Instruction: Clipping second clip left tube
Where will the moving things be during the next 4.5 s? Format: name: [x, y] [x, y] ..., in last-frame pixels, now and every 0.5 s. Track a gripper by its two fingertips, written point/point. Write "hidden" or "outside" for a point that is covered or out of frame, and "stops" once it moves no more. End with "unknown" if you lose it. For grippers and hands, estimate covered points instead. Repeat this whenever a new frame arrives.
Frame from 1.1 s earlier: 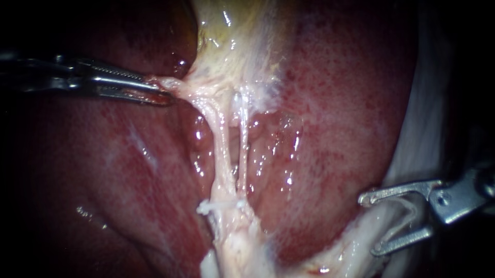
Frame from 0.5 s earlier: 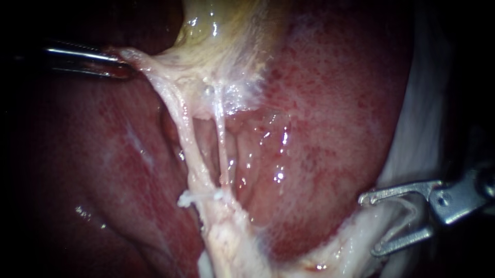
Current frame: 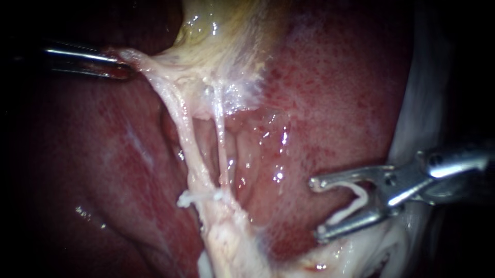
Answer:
white surgical clip: [345, 204] [296, 194] [247, 184] [229, 186] [211, 188] [216, 186] [215, 188] [204, 194] [193, 200] [187, 206]
right gripper: [312, 184]/[318, 236] [268, 176]/[267, 223] [224, 168]/[217, 210] [206, 174]/[200, 212] [188, 180]/[183, 214] [192, 179]/[188, 212] [191, 181]/[186, 213] [180, 187]/[175, 219] [167, 192]/[165, 225] [158, 204]/[160, 220]

